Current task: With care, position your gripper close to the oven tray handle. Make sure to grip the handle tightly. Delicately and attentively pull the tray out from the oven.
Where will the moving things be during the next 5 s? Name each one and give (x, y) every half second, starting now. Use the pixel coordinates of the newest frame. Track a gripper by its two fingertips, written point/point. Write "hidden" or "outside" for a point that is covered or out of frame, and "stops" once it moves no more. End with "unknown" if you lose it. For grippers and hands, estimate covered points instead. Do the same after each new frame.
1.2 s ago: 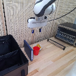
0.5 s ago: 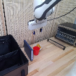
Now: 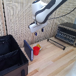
gripper: (42, 32)/(37, 34) (44, 31)/(39, 35) (45, 31)/(41, 35) (47, 29)/(43, 35) (47, 30)/(45, 35) (49, 32)/(46, 37) (53, 32)/(50, 37) (57, 31)/(54, 37) (61, 31)/(58, 36) (65, 31)/(62, 36) (66, 31)/(64, 36)

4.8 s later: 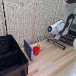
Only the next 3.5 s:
dark metal oven tray: (70, 35) (70, 35) (70, 35) (70, 35) (70, 35) (69, 36) (67, 36) (66, 37)
gripper: (66, 31)/(63, 36) (67, 31)/(64, 36) (68, 32)/(66, 37) (68, 35)/(67, 36) (68, 35)/(68, 35) (65, 35)/(64, 36) (62, 36)/(61, 37) (60, 37)/(60, 38)

